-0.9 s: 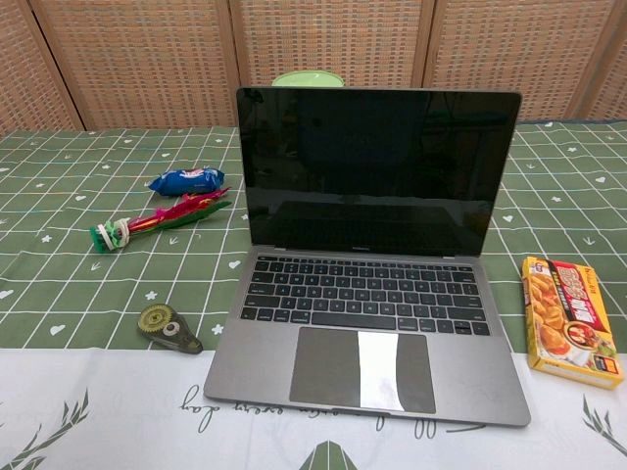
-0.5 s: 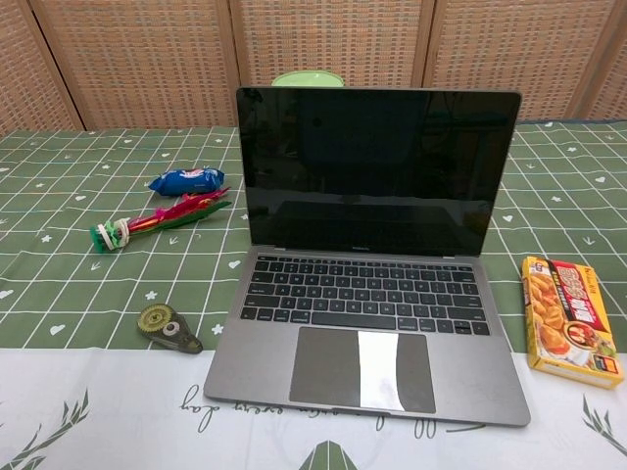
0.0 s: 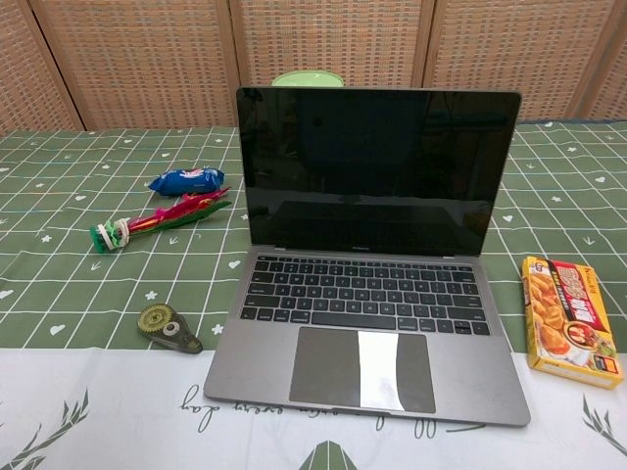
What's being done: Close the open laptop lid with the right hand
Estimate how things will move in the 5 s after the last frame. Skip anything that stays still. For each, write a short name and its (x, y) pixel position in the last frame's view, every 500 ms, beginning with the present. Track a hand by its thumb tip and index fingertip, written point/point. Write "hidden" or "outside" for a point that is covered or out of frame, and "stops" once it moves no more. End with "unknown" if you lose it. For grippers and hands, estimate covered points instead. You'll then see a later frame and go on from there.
gray laptop: (368, 257) (368, 257) (368, 257) (368, 257) (364, 255) (360, 266) (361, 284) (359, 322) (357, 339) stops
black five-fingered robot hand: outside (566, 162)/(559, 73) (542, 142)/(546, 77) (501, 148)/(503, 93) (476, 137)/(468, 92) (471, 137)/(456, 105) (480, 153)/(456, 128) (479, 190)/(444, 168) (461, 269)/(419, 245) (443, 323)/(402, 294) (454, 339)/(413, 291)

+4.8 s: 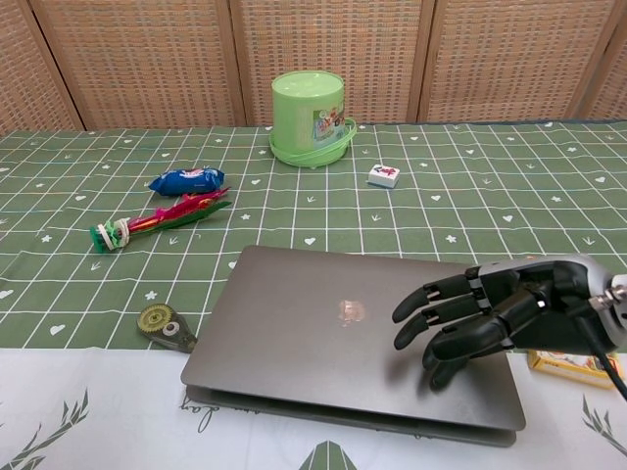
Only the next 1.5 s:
black five-fingered robot hand: (433, 350)/(394, 318) (486, 322)/(441, 249) (539, 294)/(489, 180) (582, 272)/(527, 125)

